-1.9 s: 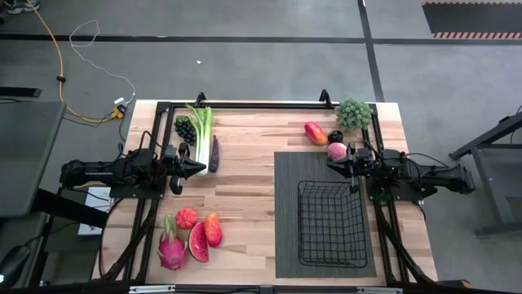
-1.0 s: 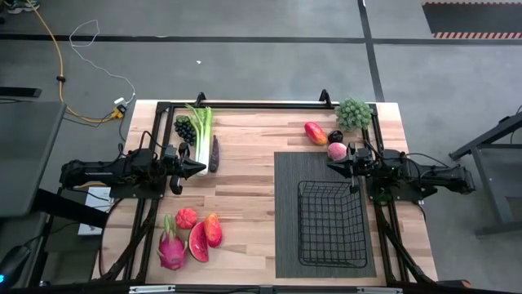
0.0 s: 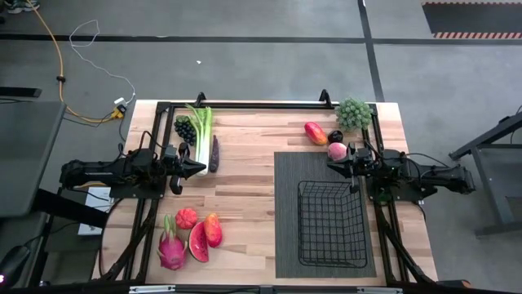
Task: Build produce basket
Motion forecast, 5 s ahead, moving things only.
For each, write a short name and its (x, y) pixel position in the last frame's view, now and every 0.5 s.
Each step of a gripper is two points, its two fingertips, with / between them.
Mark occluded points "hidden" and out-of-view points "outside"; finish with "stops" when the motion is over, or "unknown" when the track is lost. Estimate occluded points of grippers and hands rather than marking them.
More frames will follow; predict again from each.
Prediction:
pink peach: (337, 152) (337, 152) (337, 152) (337, 152) (337, 152) (337, 152) (337, 152) (337, 151) (337, 150) (335, 146) (319, 151)
robot's right gripper: (327, 165)/(327, 165) (327, 165)/(327, 165) (327, 165)/(327, 165) (334, 155)/(334, 155) (333, 142)/(333, 140) (326, 143)/(341, 138) (332, 152)/(350, 150) (331, 152)/(349, 151) (332, 149)/(349, 149) (332, 146)/(345, 144) (317, 156)/(324, 149)

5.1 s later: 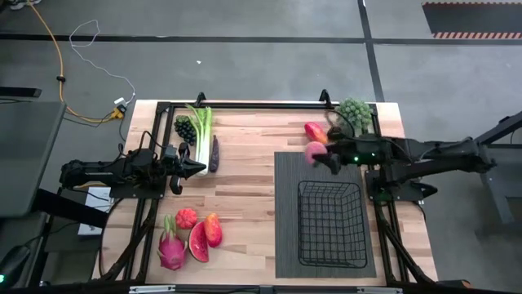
pink peach: (316, 153) (308, 152) (309, 150) (314, 164) (323, 190) (338, 237) stops
robot's left gripper: (206, 168)/(206, 168) (193, 145)/(193, 146) (209, 141)/(209, 147) (220, 139)/(221, 152) stops
robot's right gripper: (312, 156)/(317, 150) (309, 154)/(310, 147) (310, 152)/(310, 145) (310, 153)/(310, 146) (328, 206)/(331, 198) (340, 240)/(344, 227) (333, 245)/(337, 231) (335, 248)/(339, 233) (336, 251)/(341, 231) (327, 224)/(330, 206) (302, 170)/(305, 152)

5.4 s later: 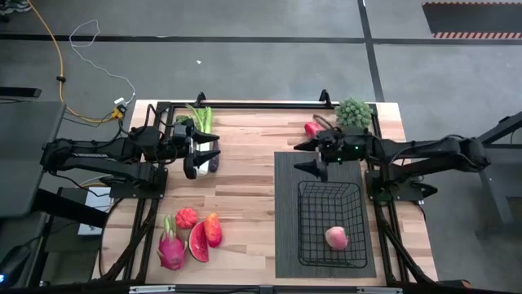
green celery bunch: (201, 140) (201, 140) (201, 140) (201, 140) (201, 140) (201, 140) (202, 139) (202, 136) (201, 132) (219, 103) (259, 105)
robot's left gripper: (220, 138)/(221, 151) (220, 137)/(221, 150) (219, 136)/(221, 148) (201, 151)/(211, 160) (192, 153)/(207, 156) (196, 152)/(211, 153) (194, 155)/(210, 156) (196, 154)/(204, 155) (198, 148)/(203, 149) (220, 123)/(223, 125) (258, 130)/(260, 133)
robot's right gripper: (294, 165)/(293, 148) (298, 152)/(296, 138) (297, 146)/(296, 131) (294, 150)/(295, 136) (294, 149)/(296, 136) (294, 150)/(296, 136) (294, 150)/(296, 136) (294, 150)/(296, 137) (294, 150)/(296, 137) (294, 143)/(295, 132) (286, 136)/(282, 125)

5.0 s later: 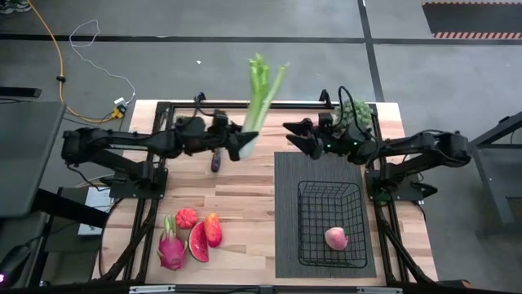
green celery bunch: (259, 105) (268, 111) (276, 116) (289, 117) (316, 120) (333, 159) (323, 198) (320, 205) (316, 213) (315, 216) (314, 218)
robot's left gripper: (258, 130)/(260, 133) (275, 140)/(277, 144) (275, 144)/(277, 148) (275, 145)/(277, 151) (258, 117)/(258, 129) (238, 102)/(238, 113) stops
robot's right gripper: (286, 136)/(282, 125) (264, 131)/(264, 118) (264, 127)/(263, 113) (267, 121)/(267, 117) (307, 107)/(308, 106) (318, 169)/(318, 168) (308, 195)/(308, 194) (304, 207)/(305, 206) (302, 211)/(303, 210) (301, 218)/(304, 215) (306, 221)/(311, 216)

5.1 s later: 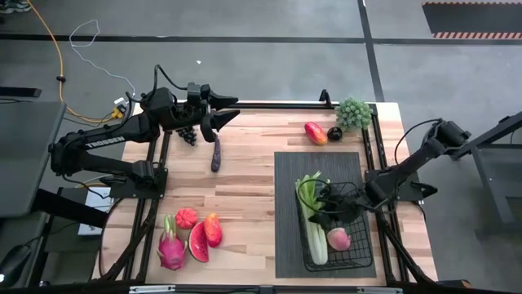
purple carrot: (216, 154) (216, 154) (216, 154) (216, 154) (216, 154) (216, 154) (216, 154) (216, 154) (216, 154) (221, 148) (235, 131)
robot's left gripper: (238, 99)/(240, 110) (238, 99)/(240, 110) (238, 99)/(240, 110) (241, 117)/(242, 127) (240, 126)/(240, 137) (239, 123)/(240, 133) (226, 135)/(236, 143) (210, 141)/(224, 143) (208, 154)/(224, 154) (213, 159)/(224, 160) (232, 136)/(236, 138)
robot's right gripper: (310, 220)/(315, 215) (326, 204)/(326, 198) (317, 166)/(318, 159) (304, 143)/(304, 134) (302, 135)/(303, 126) stops

